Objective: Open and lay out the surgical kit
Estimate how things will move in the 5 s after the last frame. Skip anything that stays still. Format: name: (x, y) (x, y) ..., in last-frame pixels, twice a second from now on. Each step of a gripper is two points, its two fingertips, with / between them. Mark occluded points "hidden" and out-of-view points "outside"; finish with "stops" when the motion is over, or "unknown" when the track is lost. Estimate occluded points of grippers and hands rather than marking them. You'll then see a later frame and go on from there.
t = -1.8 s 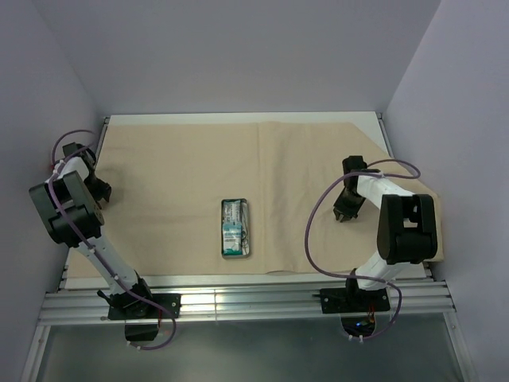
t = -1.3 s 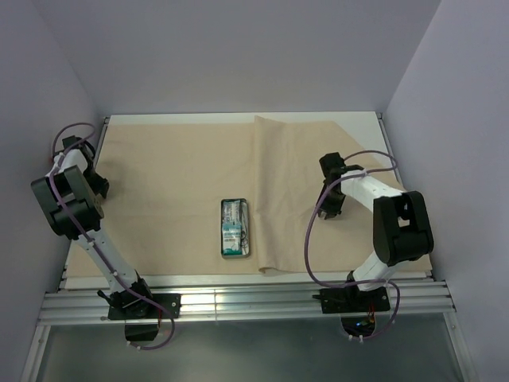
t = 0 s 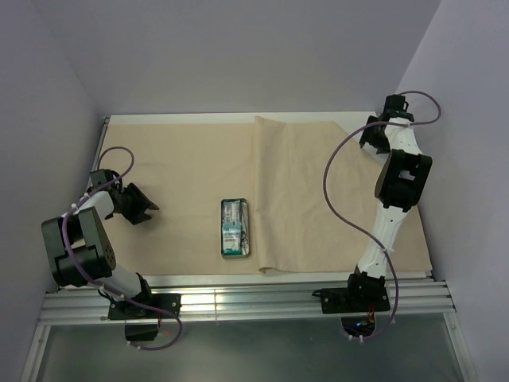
beige cloth wrap: (246, 201) (246, 201) (246, 201) (234, 200) (226, 205) (227, 205) (227, 205) (230, 204) (243, 198) (246, 196) (246, 195)
robot's left gripper: (150, 216)/(157, 207) (149, 214)/(157, 206) (147, 208)/(153, 200) (150, 203)/(157, 195) (156, 202)/(162, 194) (157, 204)/(163, 196) (157, 208)/(163, 200) (156, 210)/(162, 202) (154, 204)/(160, 196) (155, 201)/(162, 193) (148, 191)/(156, 184)
robot's right gripper: (362, 147)/(377, 152) (362, 152)/(375, 158) (366, 160)/(366, 160) (314, 169)/(314, 169) (300, 168)/(313, 169) (307, 158)/(319, 160) (312, 154)/(312, 154) (321, 143)/(321, 143) (373, 113)/(373, 113) (385, 106)/(385, 106) (371, 122)/(378, 124)

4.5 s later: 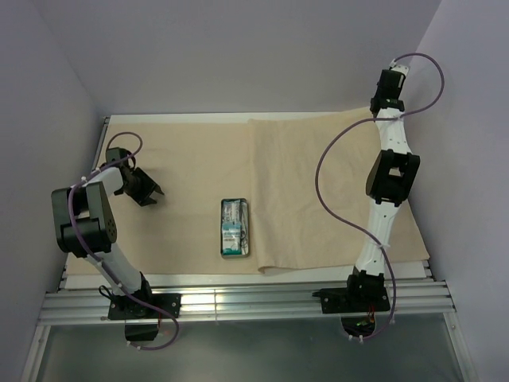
metal instrument tray: (235, 228) (228, 226) (227, 226) (227, 226) (227, 226) (226, 226) (224, 227) (222, 227) stops
teal and white packet: (232, 239) (224, 236) (224, 236) (224, 236) (224, 236) (223, 237) (221, 237) (218, 238) stops
teal and white packet: (232, 216) (227, 213) (227, 213) (226, 213) (225, 213) (223, 214) (221, 214) (218, 214) stops
robot's left gripper: (155, 201)/(162, 193) (148, 191)/(156, 184) (149, 191)/(155, 184) (147, 193)/(154, 186) (143, 197)/(150, 189) (133, 200)/(140, 192) (121, 206)/(129, 198) (111, 209)/(119, 201) (108, 207)/(116, 199) (108, 200)/(116, 192) (171, 200)/(181, 194)
robot's right gripper: (385, 106)/(385, 106) (371, 122)/(378, 124) (300, 156)/(307, 156) (298, 173)/(302, 174) (338, 179)/(340, 180) (344, 181)/(346, 182) (336, 181)/(341, 183) (329, 182)/(335, 184) (331, 182)/(338, 185) (327, 179)/(335, 182) (258, 187)/(267, 187)

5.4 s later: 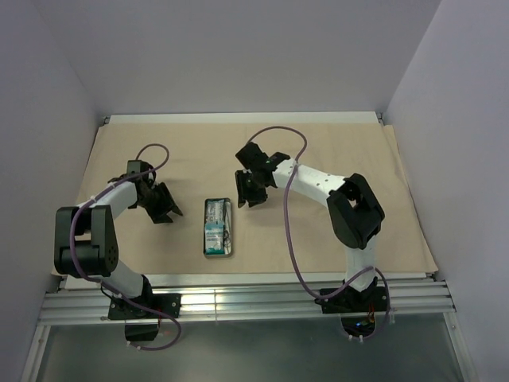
metal instrument tray: (218, 228) (218, 228) (218, 228) (218, 228) (218, 228) (218, 228) (218, 228) (217, 220) (216, 211) (218, 198) (221, 195)
teal and white packet: (214, 238) (214, 238) (214, 238) (214, 238) (214, 238) (214, 238) (214, 238) (213, 231) (212, 222) (215, 209) (218, 204)
teal and white packet: (215, 215) (215, 215) (215, 215) (215, 215) (215, 215) (215, 215) (215, 215) (214, 208) (212, 198) (216, 185) (223, 184)
robot's left gripper: (172, 220)/(181, 213) (170, 223)/(179, 216) (164, 222)/(173, 215) (146, 200)/(156, 193) (128, 213)/(136, 205) (151, 201)/(159, 194) (195, 207)/(204, 204) (200, 214)/(206, 213) (202, 212)/(202, 212) (211, 179)/(211, 179) (208, 183)/(213, 182)
robot's right gripper: (240, 206)/(249, 205) (242, 217)/(251, 217) (245, 219)/(254, 219) (285, 197)/(294, 198) (300, 205)/(309, 207) (302, 195)/(311, 197) (303, 182)/(312, 184) (305, 186)/(314, 188) (308, 187)/(317, 189) (310, 185)/(319, 187) (312, 186)/(321, 187)

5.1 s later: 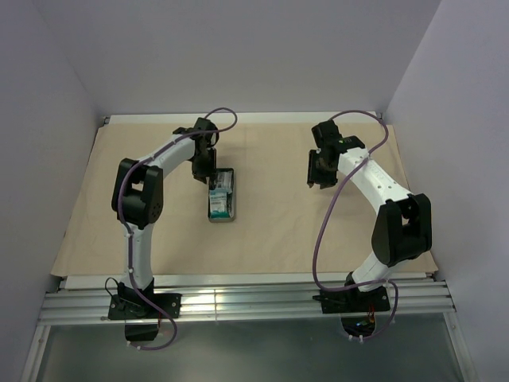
teal and white packet: (219, 204) (219, 204) (219, 204) (219, 204) (217, 201) (207, 211) (192, 231) (187, 239) (190, 240) stops
robot's left gripper: (207, 183)/(213, 182) (206, 176)/(214, 175) (217, 198)/(226, 196) (219, 200)/(226, 200) (220, 199)/(220, 199) (213, 188)/(213, 188) (192, 223)/(192, 223) (189, 230)/(189, 230) (193, 234)/(194, 234) (200, 215)/(200, 215) (193, 228)/(193, 228)
robot's right gripper: (312, 186)/(321, 187) (302, 180)/(311, 181) (297, 181)/(306, 182) (298, 182)/(307, 183) (298, 183)/(307, 184) (297, 185)/(306, 185) (295, 185)/(304, 185) (294, 182)/(303, 182) (295, 182)/(304, 183) (296, 182)/(305, 182) (300, 187)/(309, 187)

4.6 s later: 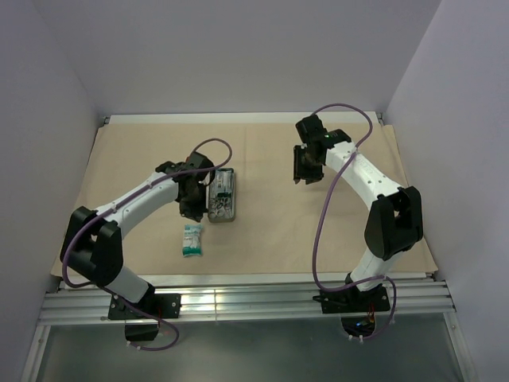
teal and white packet: (224, 184) (224, 184) (224, 184) (224, 184) (224, 184) (223, 184) (222, 184) (229, 177) (248, 161) stops
robot's left gripper: (199, 220)/(199, 220) (193, 232)/(193, 232) (196, 217)/(196, 217) (212, 178)/(219, 177) (216, 175)/(225, 175) (222, 178)/(229, 178) (224, 184)/(228, 184) (226, 181)/(226, 181) (244, 166)/(244, 166) (246, 159)/(246, 159) (246, 165)/(246, 165)
robot's right gripper: (297, 182)/(306, 182) (300, 187)/(309, 187) (301, 186)/(310, 186) (302, 186)/(311, 186) (307, 185)/(316, 184) (308, 185)/(318, 185) (309, 185)/(319, 185) (307, 181)/(317, 181) (267, 156)/(280, 157) (255, 147)/(263, 149) (249, 151)/(254, 155)

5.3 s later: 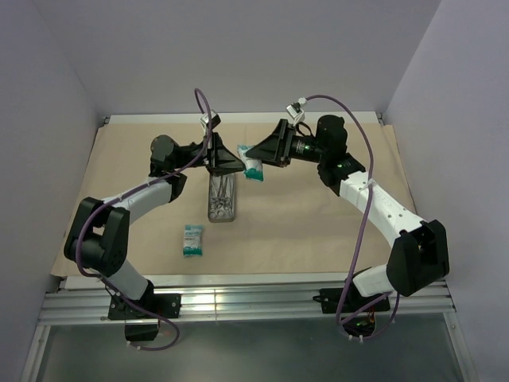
teal and white packet: (251, 163) (252, 167) (248, 180) (223, 220) (218, 232) (216, 239) (217, 241) stops
robot's left gripper: (247, 167)/(247, 167) (248, 173)/(248, 172) (215, 170)/(219, 166) (181, 187)/(186, 182) (179, 197)/(185, 192) (180, 199)/(185, 194) (179, 200)/(184, 195) (178, 199)/(184, 195) (192, 211)/(197, 208) (223, 180)/(229, 179) (221, 182)/(227, 182)
robot's right gripper: (246, 154)/(251, 158) (248, 159)/(250, 160) (245, 168)/(248, 169) (217, 218)/(221, 219) (211, 231)/(218, 232) (214, 230)/(221, 231) (216, 235)/(225, 236) (220, 231)/(233, 230) (233, 218)/(240, 218) (264, 184)/(273, 185) (289, 185)/(298, 186)

